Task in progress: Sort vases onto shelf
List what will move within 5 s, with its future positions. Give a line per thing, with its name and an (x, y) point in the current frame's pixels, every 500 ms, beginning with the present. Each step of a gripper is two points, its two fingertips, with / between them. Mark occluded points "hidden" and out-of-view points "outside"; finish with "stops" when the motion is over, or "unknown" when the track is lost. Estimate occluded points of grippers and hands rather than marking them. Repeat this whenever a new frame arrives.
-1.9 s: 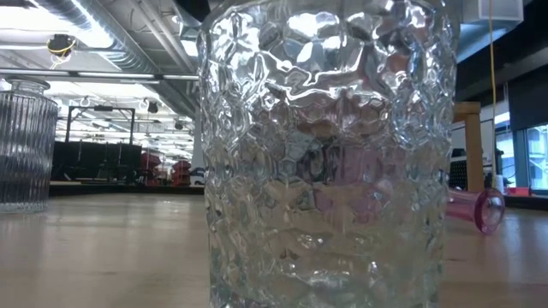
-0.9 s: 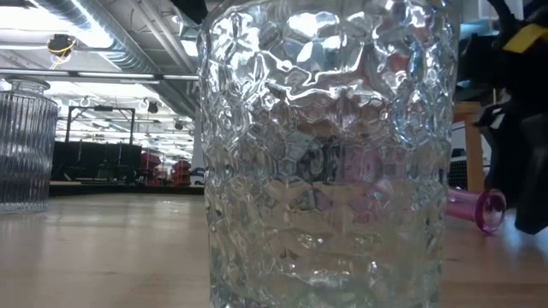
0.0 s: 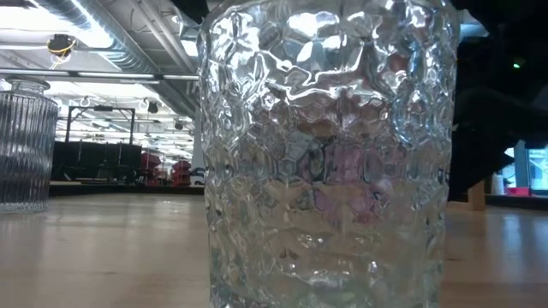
pink glass vase: (378, 184) (373, 183) (372, 182) (396, 156) (493, 94) (519, 144) hidden hidden hidden hidden hidden
robot's left gripper: (202, 23)/(208, 19) (201, 24)/(208, 19) (201, 24)/(208, 19) (205, 21)/(212, 17) (209, 19)/(216, 14) (207, 20)/(214, 15) (206, 21)/(213, 16) (210, 18)/(216, 14) (212, 17)/(218, 11) stops
robot's right gripper: (415, 198)/(415, 192) (394, 207)/(410, 210) (396, 212)/(407, 214) (468, 128)/(466, 131) outside outside outside outside outside outside outside

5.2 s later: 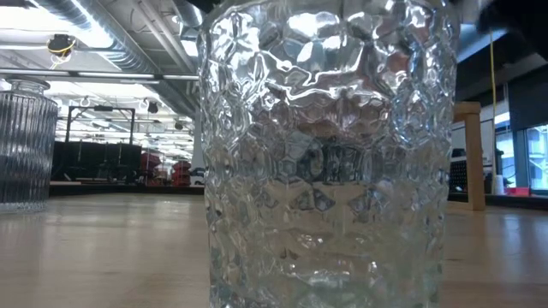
robot's left gripper: (215, 15)/(219, 4) (216, 14)/(219, 2) (225, 7)/outside outside outside outside outside outside outside stops

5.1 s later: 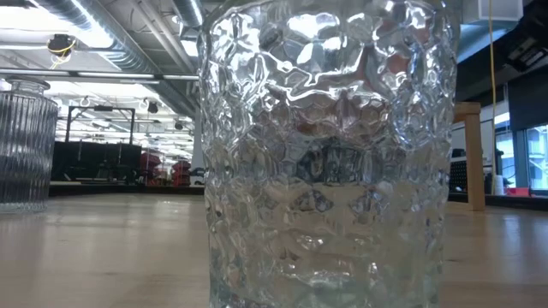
pink glass vase: hidden hidden hidden hidden hidden hidden hidden hidden (468, 96) (362, 63) (320, 52)
robot's right gripper: outside outside outside outside outside outside outside outside/(540, 85) outside (287, 4)/(289, 7) (305, 26)/(309, 28)

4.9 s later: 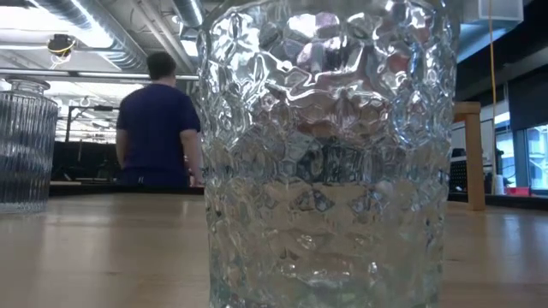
clear ribbed glass vase: (22, 147) (22, 147) (22, 147) (22, 147) (22, 147) (22, 147) (22, 147) (22, 147) (24, 147) (27, 147) (42, 133)
robot's left gripper: outside outside outside outside outside outside (199, 9)/outside (110, 36)/(109, 15) (25, 88)/(20, 68) (33, 115)/(30, 101) (31, 107)/(30, 103)
robot's right gripper: (300, 24)/(303, 26) (317, 24)/(321, 26) (316, 31)/(321, 34) (312, 40)/(318, 42) (309, 36)/(321, 40) (308, 13)/(326, 17) outside outside outside outside outside

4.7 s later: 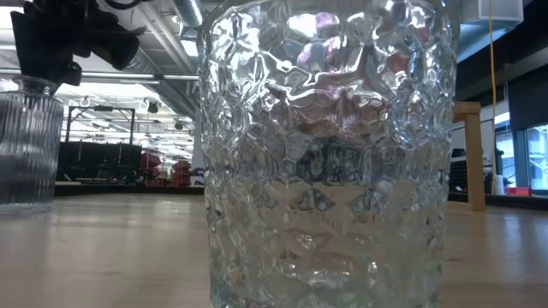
clear ribbed glass vase: (27, 147) (51, 124) (204, 3) hidden hidden hidden hidden hidden hidden hidden hidden
robot's left gripper: (32, 113)/(30, 104) (63, 75)/(63, 72) outside (244, 10)/(245, 7) (244, 27)/(245, 25) (246, 37)/(249, 31) (250, 39)/(253, 33) (252, 43)/(257, 35) (258, 42)/(263, 33) (238, 32)/(242, 24) (236, 63)/(240, 56)

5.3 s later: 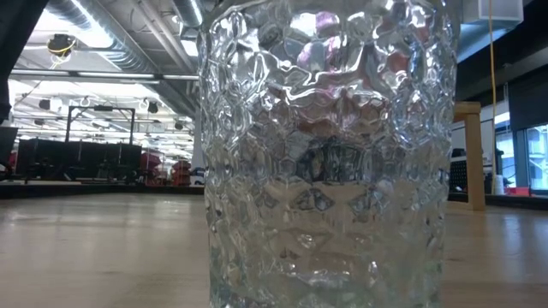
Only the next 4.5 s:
robot's left gripper: (246, 59)/(250, 52) outside outside outside outside (75, 57)/(60, 44) outside outside outside outside

